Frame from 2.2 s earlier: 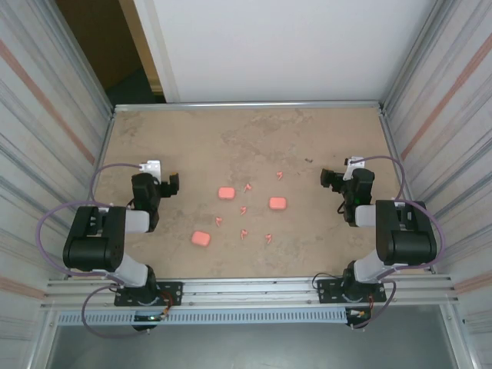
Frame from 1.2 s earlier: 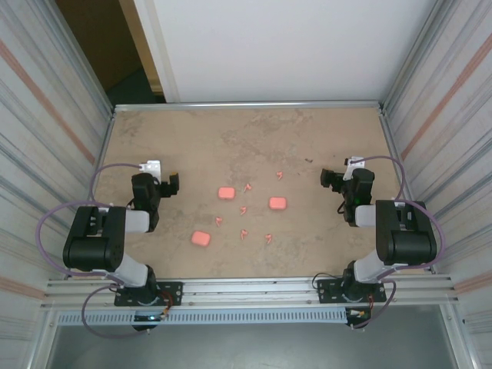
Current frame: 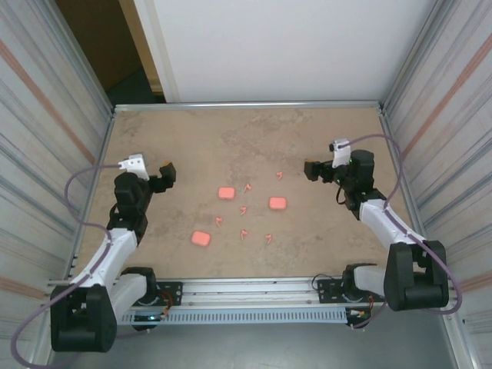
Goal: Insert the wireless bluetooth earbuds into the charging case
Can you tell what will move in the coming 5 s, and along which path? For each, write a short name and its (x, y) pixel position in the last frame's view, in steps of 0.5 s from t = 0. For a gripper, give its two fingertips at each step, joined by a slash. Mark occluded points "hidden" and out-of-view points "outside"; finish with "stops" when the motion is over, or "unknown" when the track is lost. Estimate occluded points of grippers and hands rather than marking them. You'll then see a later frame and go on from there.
pink charging case: (226, 193) (226, 193) (226, 193) (226, 193) (226, 193) (226, 193) (226, 193) (226, 189) (234, 172) (242, 159) (244, 156)
robot's left gripper: (142, 167)/(168, 164) (145, 178)/(170, 172) (151, 186)/(173, 179) (151, 188)/(174, 181) (151, 188)/(174, 181) (152, 188)/(174, 181) (152, 188)/(174, 181) (154, 185)/(177, 179) (171, 176)/(188, 173) (205, 169)/(217, 171) (223, 164)/(232, 165)
robot's right gripper: (308, 161)/(332, 155) (262, 177)/(277, 158) (238, 197)/(244, 173) (230, 204)/(233, 181) (229, 204)/(231, 182) (228, 203)/(230, 185) (229, 201)/(230, 187) (230, 196)/(231, 187) (237, 176)/(239, 165) (246, 165)/(249, 153) (248, 162)/(252, 150)

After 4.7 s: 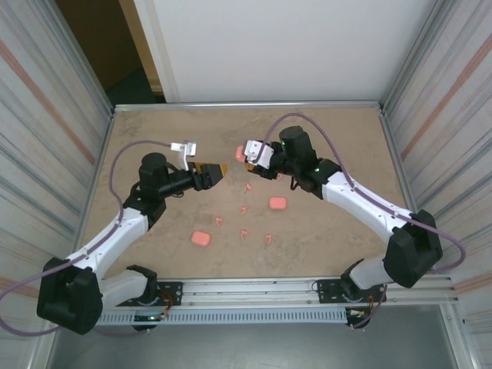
pink charging case: (244, 155) (244, 157) (243, 158) (243, 158) (243, 158) (243, 154) (242, 144) (245, 137) (247, 135) stops
robot's left gripper: (215, 166)/(226, 168) (228, 163)/(237, 164) (239, 163)/(246, 164) (242, 163)/(246, 164) (243, 163)/(245, 163) (242, 159)/(244, 160) (241, 147)/(243, 150) (246, 140)/(247, 145) (246, 136)/(248, 141) stops
robot's right gripper: (248, 162)/(252, 150) (247, 164)/(251, 152) (246, 166)/(249, 154) (246, 166)/(249, 154) (246, 166)/(250, 154) (249, 166)/(258, 142) (256, 151)/(266, 133) (258, 141)/(267, 124) (256, 135)/(264, 119) (254, 131)/(262, 118) (253, 126)/(260, 114)

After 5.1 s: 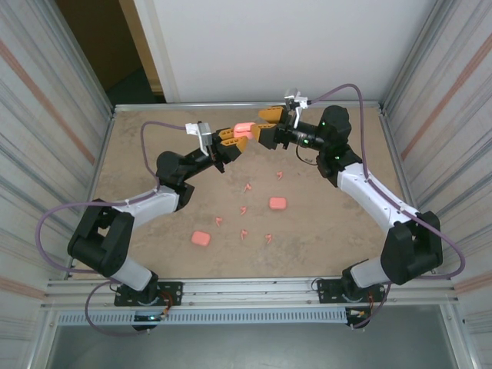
pink charging case: (244, 131) (234, 135) (224, 138) (214, 141) (214, 142) (215, 143) (215, 143) (215, 144) (215, 145) (217, 146) (222, 150)
robot's left gripper: (244, 135)/(246, 139) (247, 137)/(248, 142) (231, 142)/(234, 146) (213, 146)/(216, 151) (213, 147)/(216, 153) (214, 148)/(217, 153) (214, 148)/(217, 153) (215, 149)/(218, 154) (214, 150)/(217, 155) (215, 152)/(218, 156) (220, 156)/(223, 160)
robot's right gripper: (253, 126)/(260, 113) (252, 122)/(260, 109) (264, 127)/(275, 116) (265, 154)/(275, 151) (257, 177)/(267, 176) (249, 183)/(258, 181) (245, 186)/(254, 184) (243, 187)/(250, 185) (245, 187)/(248, 186) (249, 179)/(252, 178) (256, 159)/(259, 157)

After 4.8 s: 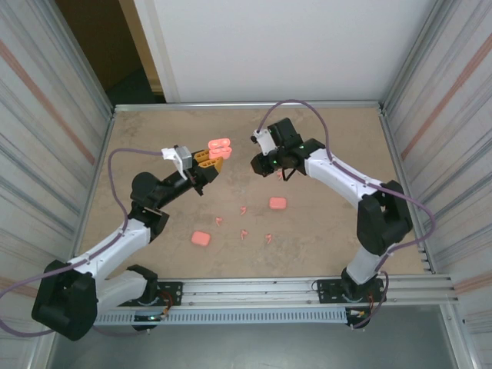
pink charging case: (220, 149) (225, 152) (228, 154) (230, 154) (231, 155) (231, 155) (231, 155) (231, 155) (231, 155) (229, 151) (222, 147)
pink earbud: hidden (254, 148) (247, 147) (239, 148) (232, 150) (230, 152) (228, 153) hidden hidden (224, 152) (217, 148)
robot's left gripper: (218, 155)/(221, 159) (224, 157)/(226, 161) (227, 158)/(229, 162) (229, 159)/(231, 163) (229, 159)/(232, 163) (230, 160)/(232, 163) (230, 160)/(232, 163) (230, 160)/(232, 163) (230, 159)/(232, 163) (227, 155)/(229, 159) (221, 152)/(224, 156)
robot's right gripper: (254, 165)/(257, 164) (257, 146)/(260, 144) (249, 145)/(253, 142) (238, 141)/(241, 138) (232, 147)/(235, 144) (230, 148)/(232, 144) (229, 152)/(232, 148) (225, 156)/(231, 148) (234, 148)/(245, 134) (262, 130)/(277, 122) (281, 141)/(293, 142)

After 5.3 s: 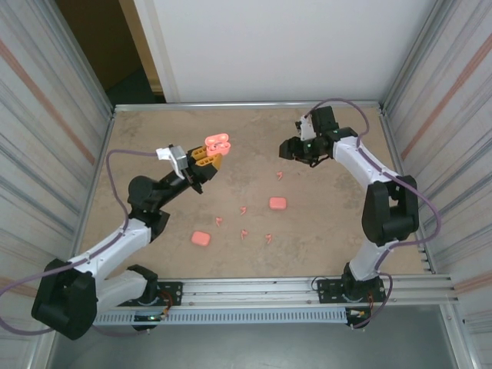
pink charging case: (218, 145) (216, 148) (217, 150) (218, 150) (218, 149) (218, 149) (219, 150) (221, 152) (225, 152) (229, 153) (234, 153)
pink earbud: (213, 148) (212, 150) (213, 152) (213, 152) (213, 152) (213, 151) (215, 152) (217, 153) (220, 153) (225, 153) (230, 154)
pink earbud: (279, 175) (279, 175) (279, 175) (279, 175) (279, 175) (279, 175) hidden hidden hidden hidden (269, 142)
robot's left gripper: (217, 151)/(220, 155) (215, 154)/(218, 159) (216, 156)/(219, 160) (216, 156)/(219, 160) (216, 155)/(219, 160) (216, 155)/(219, 159) (217, 156)/(220, 160) (219, 157)/(222, 161) (223, 157)/(226, 162) (228, 157)/(231, 161) (232, 158)/(235, 161)
robot's right gripper: (280, 154)/(290, 157) (281, 167)/(290, 169) (280, 166)/(287, 168) (276, 169)/(284, 171) (275, 171)/(283, 174) (277, 173)/(282, 174) (277, 173)/(281, 174) (278, 167)/(281, 168) (275, 156)/(278, 156) (274, 148)/(277, 147) (270, 142)/(273, 141)

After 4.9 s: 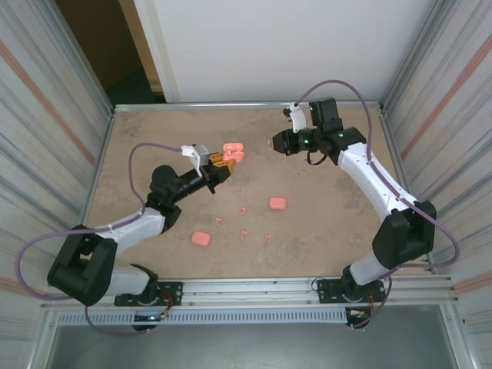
pink charging case: (233, 153) (238, 153) (240, 154) (241, 155) (241, 155) (241, 155) (240, 154) (240, 151) (239, 141) (237, 132) (238, 123)
pink earbud: (229, 154) (233, 154) (235, 155) (236, 155) (236, 155) (236, 155) (236, 154) (235, 151) (234, 142) (233, 132) (234, 125)
pink earbud: (270, 143) (261, 141) (253, 143) (249, 146) (248, 150) (245, 152) (244, 153) (244, 151) (243, 141) (242, 132) (243, 123)
robot's left gripper: (231, 158)/(234, 161) (237, 158)/(239, 161) (238, 160)/(241, 163) (238, 160)/(241, 163) (238, 160)/(241, 163) (238, 160)/(241, 163) (238, 159)/(240, 162) (238, 157)/(240, 160) (237, 151)/(239, 155) (236, 141)/(238, 145) (237, 129)/(239, 133)
robot's right gripper: (271, 142)/(274, 141) (262, 140)/(265, 138) (253, 143)/(255, 141) (250, 146)/(253, 143) (249, 148)/(251, 146) (247, 151)/(250, 149) (245, 155)/(252, 147) (261, 141)/(271, 132) (271, 139)/(293, 125) (285, 132)/(307, 123) (288, 126)/(308, 120)

